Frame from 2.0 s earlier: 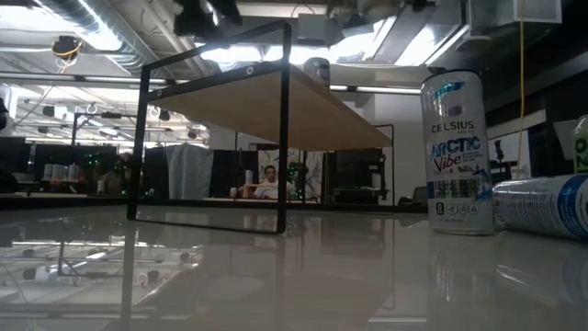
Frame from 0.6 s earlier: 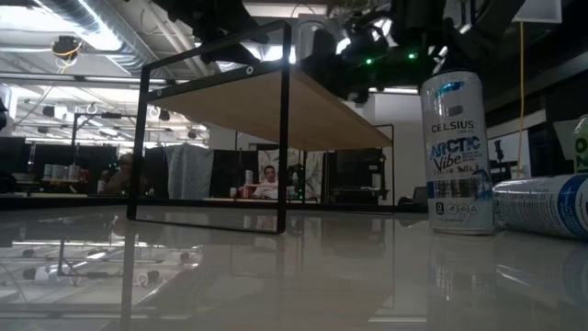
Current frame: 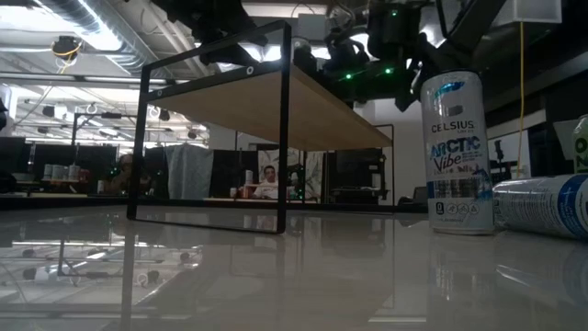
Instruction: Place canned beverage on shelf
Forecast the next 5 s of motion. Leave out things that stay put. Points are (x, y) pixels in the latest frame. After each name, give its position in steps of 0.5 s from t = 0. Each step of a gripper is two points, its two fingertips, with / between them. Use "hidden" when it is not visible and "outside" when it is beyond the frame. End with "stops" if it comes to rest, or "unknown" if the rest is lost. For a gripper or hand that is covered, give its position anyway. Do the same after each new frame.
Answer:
robot's right gripper: (275, 86)/(291, 95) (274, 90)/(290, 99) (271, 95)/(288, 104) (271, 94)/(288, 103) (271, 97)/(287, 104) (271, 97)/(288, 104) (270, 98)/(286, 105) (270, 99)/(287, 106) (270, 105)/(287, 113) (267, 108)/(290, 116) (275, 97)/(295, 106)

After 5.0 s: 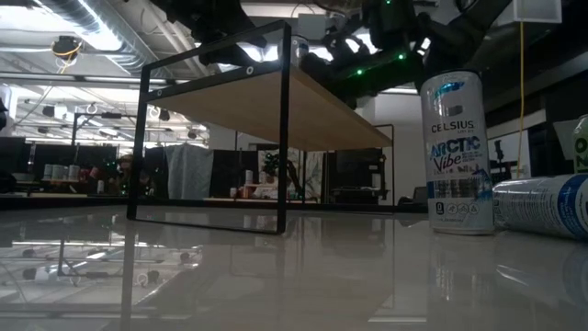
robot's left gripper: (257, 67)/(264, 48) (257, 67)/(264, 48) (256, 67)/(266, 45) (198, 51)/(219, 2) outside outside stops
robot's right gripper: (275, 97)/(295, 106) (280, 95)/(301, 103) (307, 90)/(325, 96) (330, 49)/(339, 69) (344, 16)/(341, 47) outside/(348, 30) outside/(349, 28) stops

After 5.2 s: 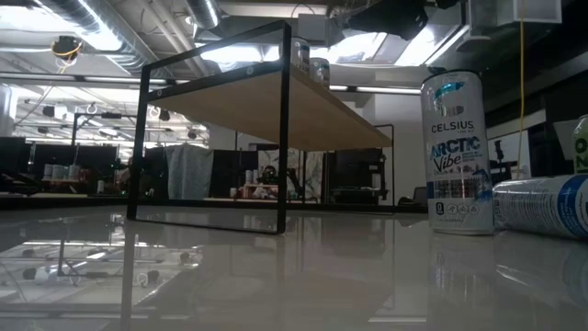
white Celsius can: hidden hidden hidden hidden hidden hidden hidden (11, 116) (40, 76) (113, 44) (195, 17)
robot's left gripper: outside outside outside outside outside outside outside outside (62, 123)/(113, 92) (132, 30)/(171, 2) outside

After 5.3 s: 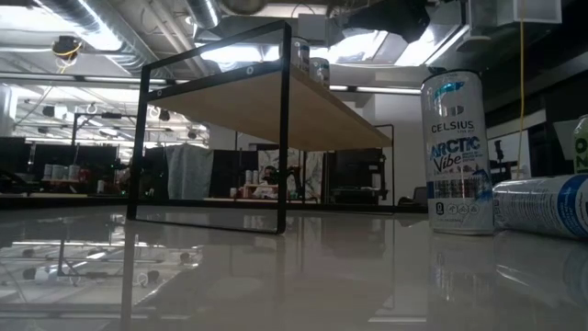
white Celsius can: (244, 1) (263, 14) (266, 28) (265, 35) stops
robot's left gripper: outside outside (258, 31)/(286, 26) (254, 41)/(288, 36) (258, 45)/(293, 38) (261, 38)/(295, 28) (263, 15)/(298, 7) outside outside outside (221, 51)/(239, 51)
robot's right gripper: outside/(348, 25) outside/(345, 23) outside/(346, 24) outside/(346, 24) outside/(346, 24) outside/(346, 24) outside/(346, 24) outside/(346, 24) outside/(345, 23) outside/(323, 17) (293, 5)/(304, 49)

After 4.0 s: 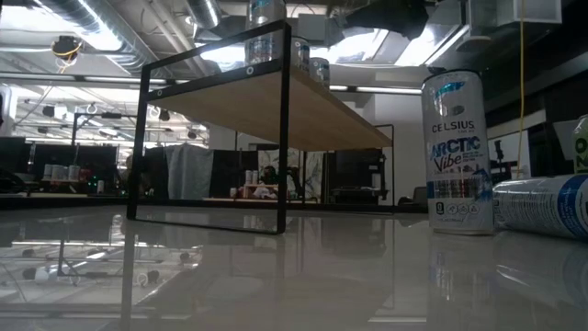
robot's left gripper: outside outside (221, 51)/(239, 51) (226, 55)/(245, 54) (227, 54)/(246, 54) (228, 55)/(246, 54) (228, 53)/(245, 49) (223, 58)/(239, 57) (227, 63)/(246, 62) (233, 58)/(251, 54) (232, 55)/(249, 51)
robot's right gripper: outside/(345, 23) outside/(323, 17) (293, 5)/(304, 49) (287, 10)/(296, 54) (274, 25)/(284, 66) (271, 37)/(284, 74) (272, 45)/(286, 79) (281, 53)/(295, 85) (283, 29)/(293, 70) (279, 31)/(291, 69) (276, 39)/(292, 73)

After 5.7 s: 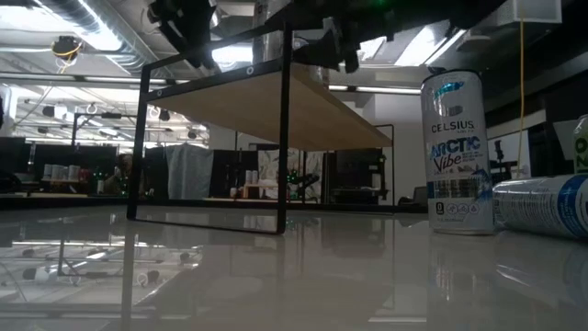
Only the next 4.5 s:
white Celsius can: (272, 36) (272, 40) (273, 47) (269, 56) (263, 57) stops
robot's right gripper: (267, 29)/(287, 58) (257, 44)/(280, 67) (263, 55)/(278, 68) (256, 64)/(272, 78) (252, 65)/(269, 78) (250, 65)/(267, 78) (246, 64)/(271, 83) (251, 47)/(274, 68) (263, 12)/(282, 40) outside/(314, 25)

